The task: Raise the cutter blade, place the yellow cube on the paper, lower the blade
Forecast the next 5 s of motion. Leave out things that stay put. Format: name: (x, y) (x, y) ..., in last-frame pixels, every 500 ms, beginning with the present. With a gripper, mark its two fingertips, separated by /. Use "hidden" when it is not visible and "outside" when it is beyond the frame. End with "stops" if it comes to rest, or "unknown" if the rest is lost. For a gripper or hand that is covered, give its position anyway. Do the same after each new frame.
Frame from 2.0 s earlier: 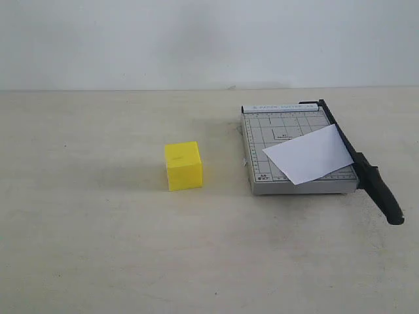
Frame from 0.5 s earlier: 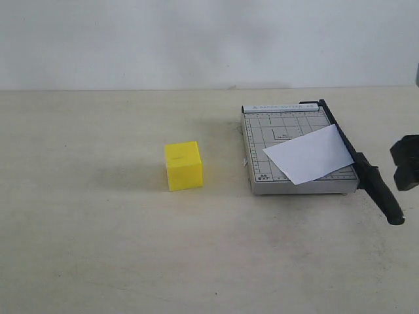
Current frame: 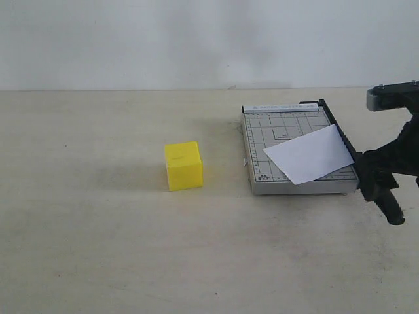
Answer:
black cutter blade arm: (364, 166) (364, 166) (364, 166) (365, 161) (371, 135) (375, 116) stops
robot's right gripper: (387, 179)/outside (379, 187)/outside (392, 185)/(407, 185) (392, 182)/(407, 182) (407, 121)/outside (394, 92)/outside (405, 66)/outside outside outside outside outside

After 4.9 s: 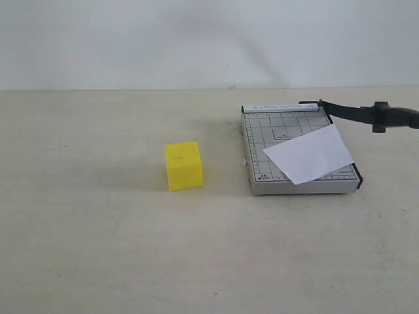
robot's left gripper: outside outside outside outside outside outside outside (99, 112)/(101, 112) (273, 143)/(276, 145) (304, 140)/(306, 142) (302, 148)/(304, 150)

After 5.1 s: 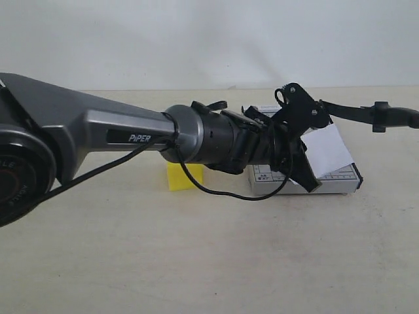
white paper sheet: (310, 154) (313, 155) (329, 156) (331, 155) (332, 155) (334, 156) stops
robot's left gripper: (302, 148)/(304, 151) (305, 156)/(307, 158) (318, 155)/(320, 157) (321, 155)/(323, 157) (320, 150)/(327, 158) (323, 114)/(334, 125) (288, 60)/(299, 67) (250, 83)/(262, 90) (183, 91)/(219, 99) (166, 84)/(220, 85) (156, 121)/(203, 123)

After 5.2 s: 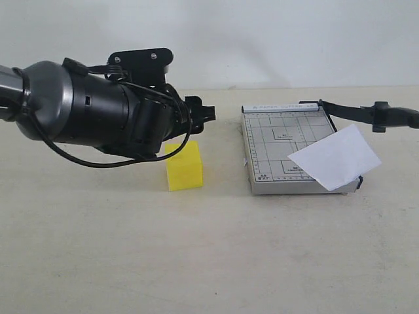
yellow cube: (183, 166) (183, 166) (183, 166) (183, 166) (183, 166) (184, 166) (222, 151) (285, 127) (310, 126) (309, 140) (310, 148)
robot's left gripper: (145, 122)/(192, 118) (157, 134)/(202, 130) (164, 136)/(208, 133) (164, 144)/(207, 141) (170, 148)/(212, 145) (172, 148)/(208, 146) (192, 125)/(225, 132) (312, 74)/(346, 96) (315, 104)/(346, 126) (317, 111)/(348, 132) (318, 115)/(348, 137)

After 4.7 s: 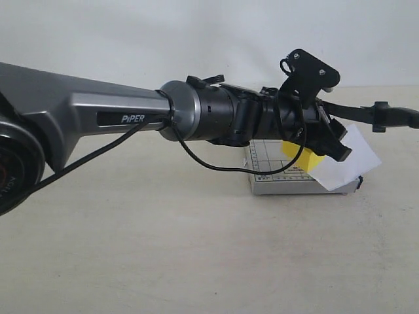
robot's left gripper: (317, 113)/(347, 135) (320, 112)/(351, 133) (319, 113)/(350, 135) (318, 113)/(348, 134) (318, 113)/(348, 134) (318, 112)/(353, 136) (317, 106)/(353, 131) (328, 67)/(332, 69) (257, 118)/(260, 120) (181, 150)/(184, 153) outside

